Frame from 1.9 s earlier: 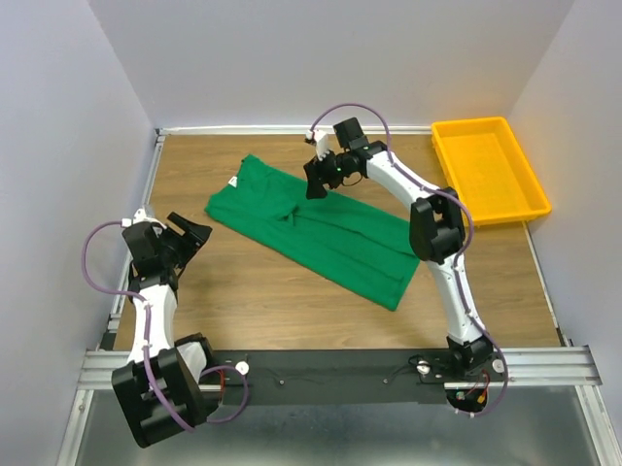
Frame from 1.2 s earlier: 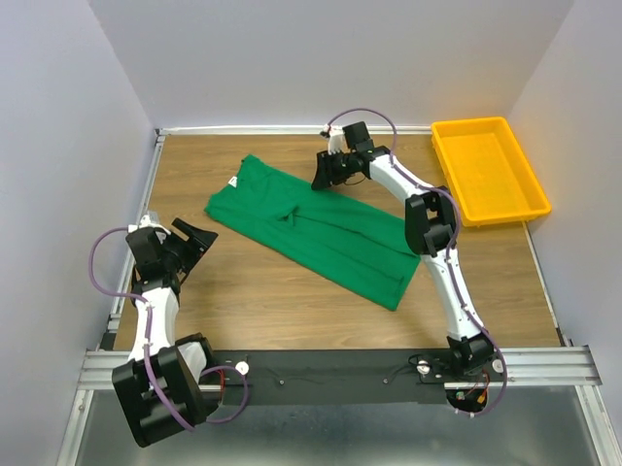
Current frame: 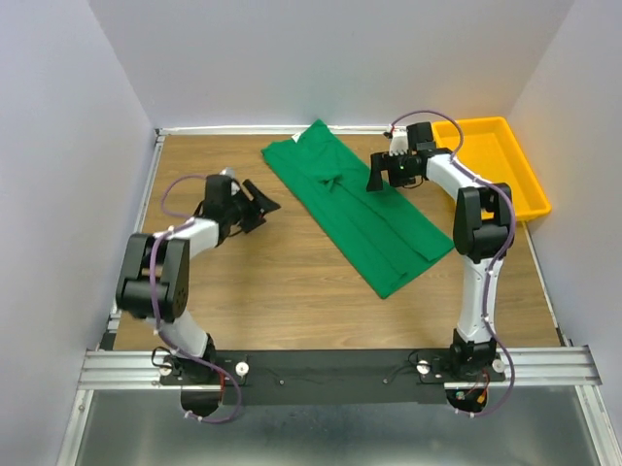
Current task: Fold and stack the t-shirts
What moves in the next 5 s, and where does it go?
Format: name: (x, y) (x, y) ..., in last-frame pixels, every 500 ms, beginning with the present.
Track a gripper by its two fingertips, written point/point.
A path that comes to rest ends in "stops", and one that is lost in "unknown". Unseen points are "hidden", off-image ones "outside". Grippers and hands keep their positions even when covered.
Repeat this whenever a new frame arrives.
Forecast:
green t-shirt: (357, 209) (357, 209) (357, 209) (302, 218) (291, 219) stops
robot's left gripper: (266, 217)/(279, 205) (300, 202)/(305, 196) (300, 199)/(300, 199) (231, 211)/(238, 205) (214, 133)/(247, 142) (328, 312)/(343, 325) (309, 315)/(322, 324) (308, 294)/(322, 302) stops
robot's right gripper: (368, 189)/(390, 185) (383, 191)/(406, 186) (387, 193)/(410, 186) (384, 199)/(405, 190) (388, 267)/(376, 239) (394, 262)/(379, 235) (394, 266)/(379, 239) (393, 275)/(377, 249) (392, 276)/(376, 250) (390, 278)/(373, 252) (383, 280)/(366, 258)

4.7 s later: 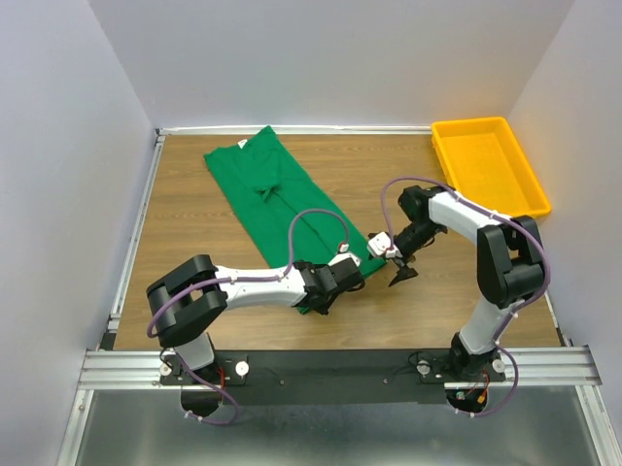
green t-shirt: (291, 219) (291, 219) (291, 219) (290, 219) (288, 217) (282, 208) (277, 200) (274, 195) stops
robot's left gripper: (315, 299)/(320, 303) (314, 299)/(318, 302) (312, 299)/(312, 299) (313, 298)/(313, 298) (315, 299)/(315, 299) (312, 271)/(312, 271) (284, 237)/(284, 237) (259, 214)/(259, 214) (253, 203)/(253, 203) (252, 201)/(252, 201) (226, 184)/(246, 186)
robot's right gripper: (388, 285)/(370, 260) (382, 276)/(366, 255) (377, 268)/(365, 251) (377, 277)/(368, 266) (366, 261)/(366, 261) (353, 232)/(353, 232) (327, 198)/(327, 198) (305, 178)/(305, 178) (303, 171)/(303, 171) (300, 168)/(300, 168) (292, 161)/(303, 146)

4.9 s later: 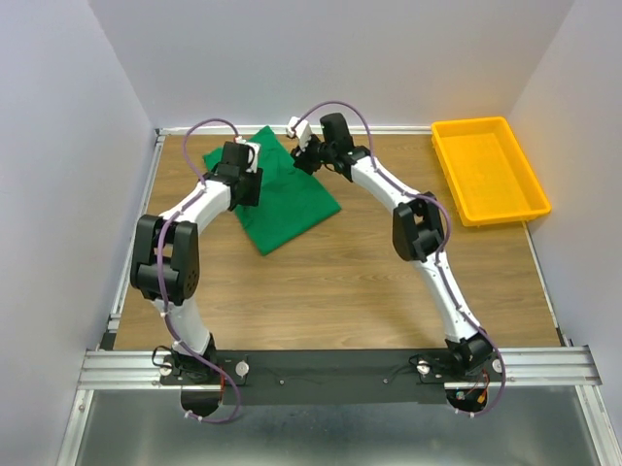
green t-shirt: (273, 191) (273, 191) (273, 191) (273, 191) (271, 191) (269, 191) (268, 192) (284, 205) (310, 225) (300, 204) (286, 199)
robot's left gripper: (237, 197)/(252, 199) (245, 178)/(264, 182) (274, 243)/(292, 251) (265, 247)/(280, 254) (266, 244)/(267, 244) (268, 245)/(268, 245) (272, 246)/(272, 246) (301, 268)/(301, 268) (327, 277)/(327, 277) (288, 206)/(288, 206) (272, 202)/(272, 202)
robot's right gripper: (294, 166)/(299, 154) (339, 183)/(338, 157) (347, 215)/(337, 193) (344, 224)/(334, 202) (339, 228)/(329, 206) (329, 220)/(320, 201) (320, 211)/(320, 211) (355, 238)/(355, 238) (365, 235)/(365, 235) (331, 167)/(331, 167) (304, 162)/(304, 162)

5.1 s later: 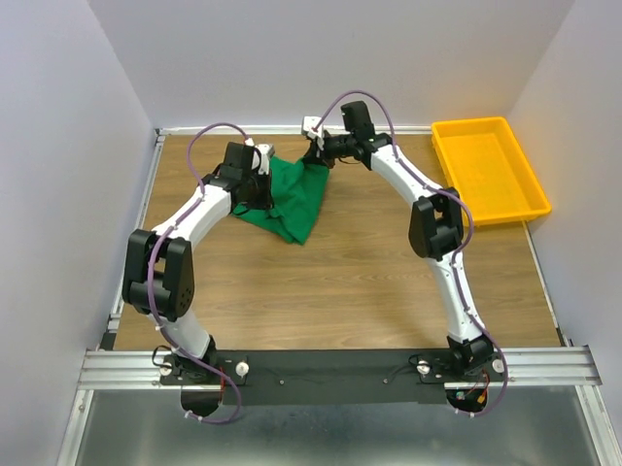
green t-shirt: (284, 198) (280, 201) (304, 219) (330, 263) (331, 257) (323, 236) (323, 230) (323, 229) (326, 233) (330, 244) (333, 241)
robot's left gripper: (273, 205)/(273, 205) (275, 211)/(275, 211) (325, 269)/(325, 269) (333, 338)/(333, 338) (329, 287)/(329, 287) (287, 221)/(287, 221) (291, 217)/(291, 217) (296, 217)/(296, 217) (315, 234)/(315, 234) (349, 289)/(349, 289) (332, 268)/(332, 268)
robot's right gripper: (301, 162)/(301, 162) (304, 175)/(304, 175) (362, 233)/(362, 233) (391, 296)/(391, 296) (378, 260)/(378, 260) (342, 197)/(342, 197) (338, 190)/(338, 190) (338, 193)/(338, 193) (358, 208)/(358, 208) (384, 246)/(384, 246) (380, 238)/(380, 238)

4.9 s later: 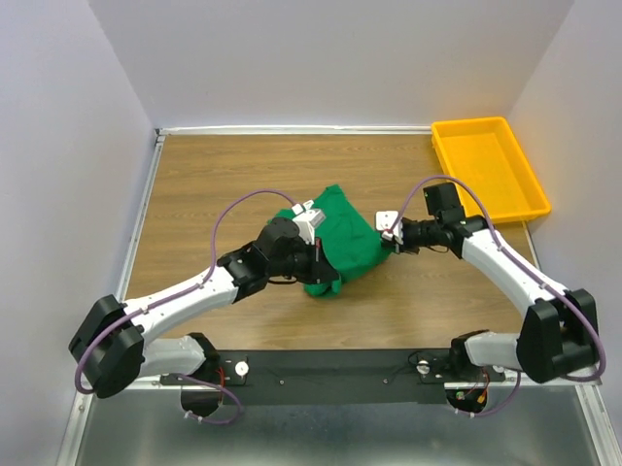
green t-shirt: (332, 242) (335, 237) (323, 227) (317, 225) (316, 223) (315, 221) (314, 221) (314, 221) (318, 217) stops
robot's left gripper: (338, 275)/(338, 275) (310, 240)/(310, 240) (293, 227)/(293, 227) (283, 224)/(283, 224) (282, 226)/(282, 226) (280, 221)/(280, 221) (245, 192)/(256, 190) (306, 222)/(306, 222) (298, 221)/(298, 221) (286, 228)/(286, 228) (286, 228)/(286, 228)
robot's right gripper: (382, 243)/(382, 243) (365, 213)/(365, 213) (345, 194)/(345, 194) (329, 190)/(329, 190) (327, 189)/(327, 189) (327, 188)/(327, 186) (318, 164)/(325, 157) (320, 188)/(320, 188) (321, 188)/(321, 188) (324, 194)/(324, 194) (326, 184)/(326, 184)

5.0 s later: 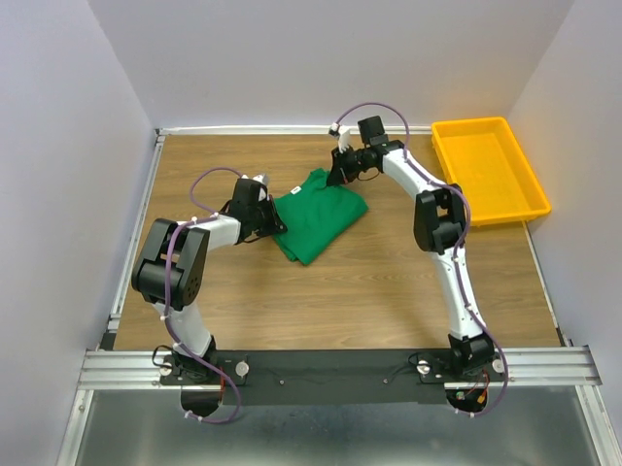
robot's left gripper: (286, 228)/(286, 228) (286, 228)/(286, 228) (286, 227)/(286, 227) (287, 221)/(287, 221) (288, 224)/(288, 224) (288, 227)/(288, 227) (285, 226)/(285, 226) (299, 193)/(302, 192) (317, 203)/(317, 203) (290, 199)/(290, 199) (316, 183)/(316, 183)
robot's right gripper: (326, 184)/(326, 184) (322, 178)/(322, 178) (319, 165)/(324, 166) (323, 173)/(323, 173) (314, 187)/(314, 187) (311, 181)/(311, 181) (328, 166)/(331, 166) (335, 180)/(337, 180) (330, 200)/(333, 202) (336, 205)/(339, 207) (333, 180)/(335, 181)

